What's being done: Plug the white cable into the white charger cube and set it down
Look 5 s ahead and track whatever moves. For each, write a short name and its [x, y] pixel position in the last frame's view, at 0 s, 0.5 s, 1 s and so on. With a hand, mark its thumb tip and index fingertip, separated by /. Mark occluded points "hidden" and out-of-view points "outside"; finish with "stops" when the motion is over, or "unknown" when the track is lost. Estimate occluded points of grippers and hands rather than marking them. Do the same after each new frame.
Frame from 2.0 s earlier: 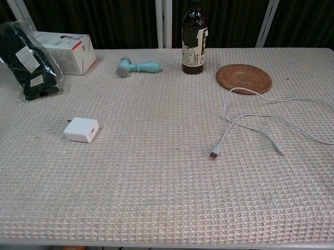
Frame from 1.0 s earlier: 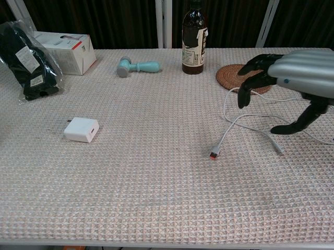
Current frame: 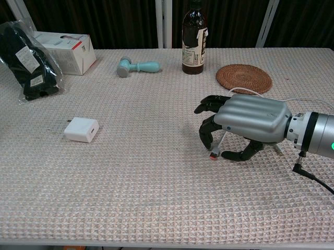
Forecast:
white charger cube: [81, 130] [81, 130] [81, 130] [81, 130] [81, 130] [81, 130] [81, 130] [82, 127] [80, 112] [77, 86] [85, 70]
white USB cable: [271, 118] [271, 118] [271, 117] [272, 114] [277, 109] [286, 100] [285, 102] [285, 104] [280, 105] [269, 107] [256, 107]
left robot hand: outside outside outside outside outside [52, 127]/[78, 97] [64, 136]/[89, 113] [71, 137]/[92, 116] [70, 121]/[87, 101] [70, 97]/[82, 74] [78, 81]/[86, 58]
right robot hand: [222, 155]/[208, 147] [219, 154]/[210, 149] [220, 150]/[211, 145] [223, 136]/[215, 131] [243, 98]/[235, 91] [280, 48]/[274, 41] [283, 58]/[276, 51] [283, 64]/[275, 56] [262, 67]/[254, 60] [210, 71]/[204, 63] [169, 69]/[164, 61]

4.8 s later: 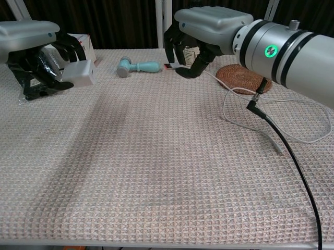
white charger cube: [79, 73] [93, 64] [105, 57] [110, 56] [112, 57] [113, 58] [113, 59] [114, 61] [115, 64] stops
white USB cable: [260, 107] [251, 107] [244, 106] [242, 106] stops
left robot hand: [72, 85]/[83, 62] [87, 75]/[91, 53] [99, 68]/[98, 47] [104, 67]/[102, 45] [106, 68]/[104, 46] [108, 69]/[106, 47] [107, 70]/[107, 48] [107, 73]/[109, 50] [108, 76]/[110, 52] stops
right robot hand: [176, 70]/[172, 63] [157, 66]/[153, 58] [144, 63]/[141, 55] [140, 63]/[138, 55] [137, 63]/[134, 55] [136, 64]/[133, 56] [134, 66]/[132, 58] [134, 67]/[132, 60] [134, 69]/[133, 62] stops

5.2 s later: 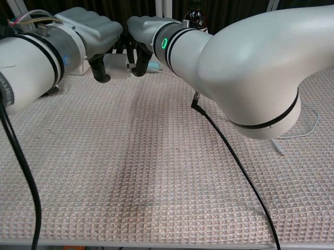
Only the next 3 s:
white charger cube: [115, 66] [112, 66] [112, 67] [113, 68] [110, 70] [105, 82] [104, 105]
white USB cable: [241, 108] [240, 108] [240, 108] [240, 108] [238, 108] [236, 110] [236, 114]
left robot hand: [109, 79]/[110, 54] [106, 79]/[107, 54] [106, 80]/[107, 55] [107, 80]/[108, 56] [104, 82]/[105, 58] [84, 82]/[87, 56] [43, 75]/[54, 41]
right robot hand: [133, 71]/[131, 63] [143, 80]/[134, 52] [142, 73]/[140, 63] [140, 72]/[139, 66] [149, 75]/[148, 61] [195, 72]/[193, 43] [279, 55]/[274, 18]

